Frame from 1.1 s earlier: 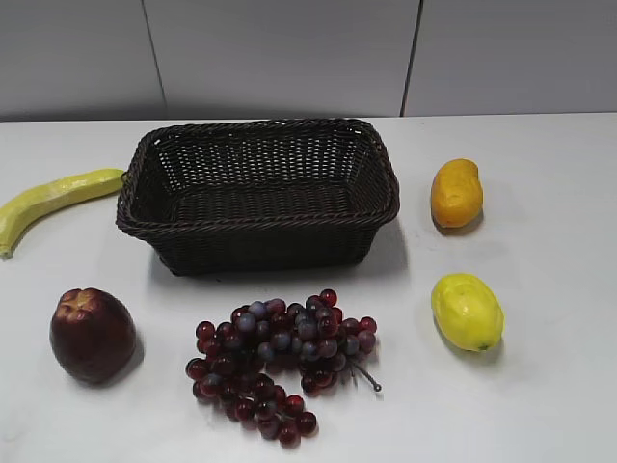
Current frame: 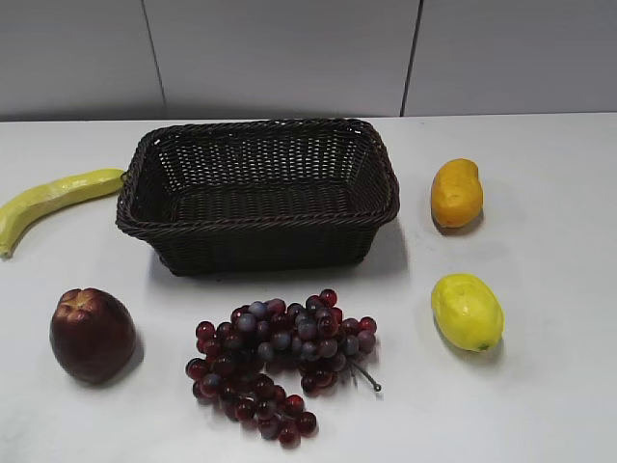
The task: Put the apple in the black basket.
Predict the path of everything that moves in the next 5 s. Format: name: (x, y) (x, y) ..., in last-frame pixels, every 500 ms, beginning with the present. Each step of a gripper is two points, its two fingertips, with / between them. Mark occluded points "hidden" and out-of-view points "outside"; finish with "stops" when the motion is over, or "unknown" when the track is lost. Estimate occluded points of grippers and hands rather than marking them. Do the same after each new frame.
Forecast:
dark red apple: (93, 335) (93, 335) (93, 335) (93, 335) (91, 336) (88, 338) (84, 340) (106, 291) (151, 194) (197, 131) (243, 192)
robot's left gripper: outside outside outside (12, 288)/(64, 321) (33, 300)/(82, 330) (48, 311)/(96, 340) (51, 319)/(95, 345) (11, 267)/(56, 296) (39, 97)/(82, 129) (190, 118)/(221, 146) (227, 174)/(257, 197)

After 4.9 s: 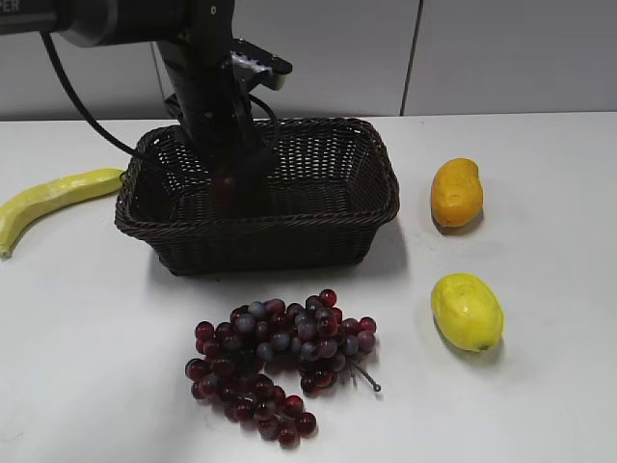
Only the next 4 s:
robot's left gripper: (222, 173)/(252, 196) (212, 167)/(254, 199) (127, 108)/(172, 131) outside outside outside outside stops

